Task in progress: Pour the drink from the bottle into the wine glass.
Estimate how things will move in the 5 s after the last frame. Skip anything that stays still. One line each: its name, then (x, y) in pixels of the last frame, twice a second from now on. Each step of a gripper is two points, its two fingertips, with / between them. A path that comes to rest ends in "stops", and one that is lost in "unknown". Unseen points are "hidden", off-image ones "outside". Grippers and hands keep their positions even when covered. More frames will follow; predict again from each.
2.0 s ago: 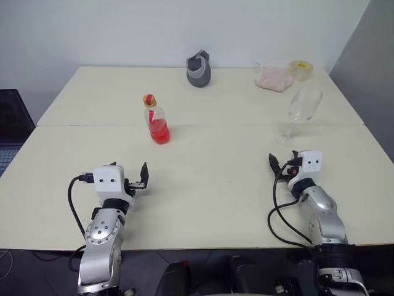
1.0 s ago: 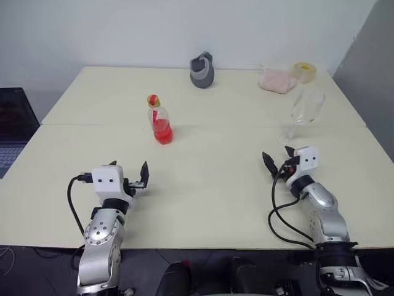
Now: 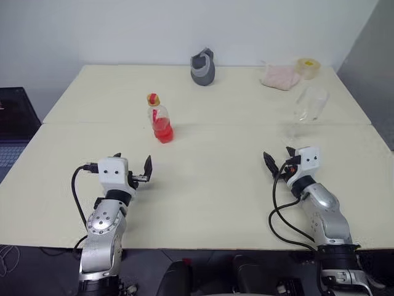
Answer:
plastic bottle of red drink: (161, 121) (160, 120) (162, 120) (162, 120) (163, 120) (162, 120) (162, 120) (163, 119) (166, 118) (180, 126) (224, 165)
yellow and red bottle cap: (153, 99) (153, 99) (155, 98) (155, 98) (157, 98) (156, 98) (156, 98) (158, 98) (160, 97) (176, 104) (230, 146)
left gripper: (120, 153)/(150, 155) (121, 144)/(151, 146) (122, 134)/(151, 136) (134, 132)/(160, 138) (131, 128)/(159, 134) (134, 126)/(161, 133) (140, 123)/(166, 129) (151, 120)/(178, 125) (157, 115)/(182, 120) (171, 121)/(188, 125) (220, 160)/(233, 171)
right gripper: (263, 152)/(286, 147) (250, 155)/(270, 145) (231, 159)/(251, 142) (250, 154)/(273, 144) (280, 135)/(307, 132) (291, 133)/(321, 131) (259, 143)/(285, 133) (235, 158)/(257, 140) (231, 160)/(252, 141) (228, 162)/(248, 142) (216, 154)/(235, 129)

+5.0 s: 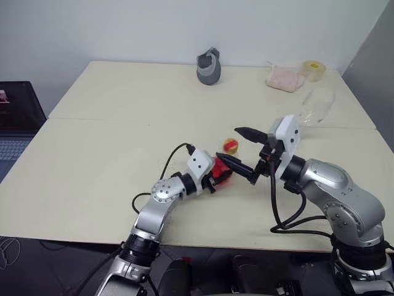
plastic bottle of red drink: (224, 165) (227, 169) (225, 181) (234, 175) (223, 158) (225, 158) (225, 159) (225, 187) (230, 160) (230, 161) (231, 163)
yellow and red bottle cap: (230, 146) (233, 150) (232, 160) (240, 157) (226, 141) (228, 141) (228, 142) (231, 167) (231, 142) (233, 144) (234, 146)
left gripper: (220, 160)/(233, 171) (224, 162)/(238, 175) (229, 174)/(238, 187) (231, 167)/(243, 181) (218, 155)/(230, 165) (219, 154)/(231, 165) (219, 154)/(233, 164) (230, 181)/(236, 195) (227, 154)/(241, 165) stops
right gripper: (216, 154)/(235, 129) (218, 155)/(230, 138) (222, 165)/(224, 152) (229, 170)/(231, 149) (223, 157)/(237, 138) (217, 147)/(235, 132) (220, 143)/(230, 134) (225, 171)/(228, 158) (234, 172)/(243, 144) (222, 149)/(244, 127) (224, 146)/(245, 125)

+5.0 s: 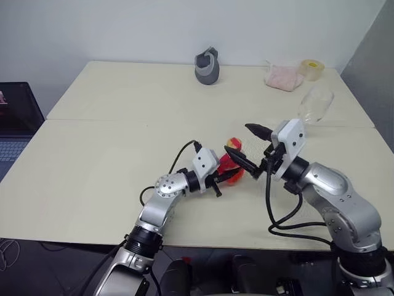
plastic bottle of red drink: (231, 163) (227, 162) (227, 162) (227, 162) (226, 163) (224, 164) (224, 164) (224, 164) (225, 164) (217, 161) (208, 152)
yellow and red bottle cap: (234, 146) (228, 144) (229, 143) (229, 143) (229, 144) (226, 145) (226, 146) (234, 142) (246, 136) (292, 176) (300, 183)
left gripper: (228, 157)/(241, 168) (223, 155)/(236, 166) (224, 155)/(237, 165) (224, 155)/(238, 166) (224, 155)/(237, 166) (221, 156)/(235, 167) (221, 157)/(234, 167) (221, 157)/(235, 167) (221, 157)/(235, 167) (213, 153)/(227, 163) (203, 145)/(217, 154)
right gripper: (224, 146)/(245, 125) (241, 161)/(257, 136) (218, 142)/(238, 118) (214, 141)/(235, 118) (225, 149)/(245, 127) (233, 156)/(250, 132) (220, 150)/(239, 130) (226, 143)/(238, 130) (238, 139)/(247, 129) (284, 176)/(292, 171) (292, 185)/(305, 178)

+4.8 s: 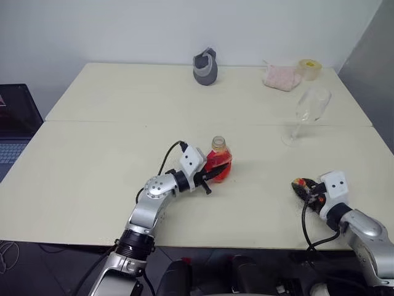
plastic bottle of red drink: (219, 160) (191, 139) (141, 124) (136, 125) (135, 125) (131, 125) stops
clear wine glass: (308, 113) (310, 114) (313, 115) (310, 114) (310, 114) (305, 113) (304, 112) (305, 111) (273, 115) (243, 118) (227, 120)
left gripper: (215, 152)/(229, 163) (184, 133)/(199, 141) (131, 120)/(150, 124) (128, 122)/(148, 126) (114, 137)/(142, 139) (164, 144)/(185, 159) (193, 146)/(209, 168) (198, 146)/(214, 169) (178, 149)/(196, 170) (160, 145)/(179, 164) (152, 134)/(172, 154)
right gripper: (292, 184)/(300, 178) (293, 188)/(313, 177) (211, 168)/(224, 144) (192, 154)/(207, 131) (197, 164)/(212, 140) (257, 146)/(280, 137) (283, 131)/(305, 129) (288, 125)/(300, 124) (263, 129)/(269, 128) (234, 136)/(242, 132) (218, 141)/(230, 134)

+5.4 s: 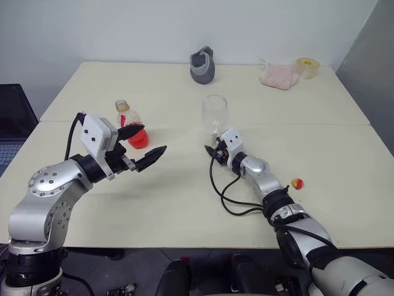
plastic bottle of red drink: (132, 125) (131, 125) (132, 125) (135, 124) (139, 123) (136, 124) (147, 115) (169, 95) (189, 75) (189, 70) (189, 70)
left gripper: (145, 126)/(167, 146) (143, 122)/(167, 143) (140, 124)/(165, 143) (130, 136)/(157, 149) (110, 144)/(137, 146) (124, 127)/(148, 130) (139, 111)/(159, 115) (164, 89)/(177, 98) (188, 65)/(192, 84) (192, 58)/(191, 79) (189, 58)/(189, 79)
right gripper: (204, 146)/(221, 136) (212, 158)/(230, 144) (220, 170)/(235, 151) (221, 179)/(233, 153) (217, 174)/(228, 146) (214, 169)/(227, 140) (212, 158)/(228, 131) (213, 140)/(234, 119) (219, 126)/(243, 110) stops

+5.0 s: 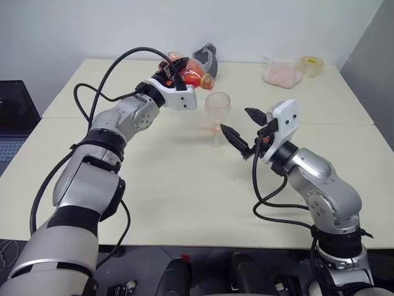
plastic bottle of red drink: (189, 70) (187, 70) (188, 69) (189, 67) stops
left gripper: (189, 58)/(189, 79) (188, 58)/(187, 78) (189, 56)/(188, 77) (190, 54)/(189, 75) (191, 53)/(189, 74) (191, 51)/(190, 73) (194, 50)/(191, 72) (193, 48)/(191, 70) (191, 48)/(191, 70) (189, 49)/(191, 71) (187, 51)/(191, 72)
right gripper: (220, 125)/(244, 109) (215, 129)/(239, 112) (211, 132)/(236, 115) (211, 134)/(236, 117) (212, 132)/(237, 116) (212, 134)/(237, 117) (212, 133)/(238, 117) (212, 133)/(238, 117) (211, 134)/(236, 116) (210, 134)/(234, 115) (208, 135)/(231, 115)

